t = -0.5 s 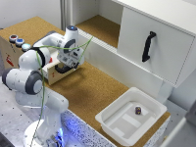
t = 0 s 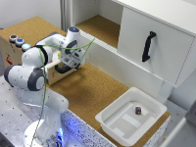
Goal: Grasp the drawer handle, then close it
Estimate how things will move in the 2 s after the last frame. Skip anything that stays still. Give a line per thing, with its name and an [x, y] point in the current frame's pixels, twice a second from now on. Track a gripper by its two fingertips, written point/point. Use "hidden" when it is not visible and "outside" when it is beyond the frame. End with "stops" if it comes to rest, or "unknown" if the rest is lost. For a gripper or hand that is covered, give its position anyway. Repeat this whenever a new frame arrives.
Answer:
wooden drawer with black handle: [56, 65] [56, 65] [55, 64] [52, 63] [48, 59]
gripper: [77, 66]/[69, 61] [78, 66]/[70, 61] [76, 65]/[72, 62] [71, 62]/[69, 60] [67, 58]/[64, 56]

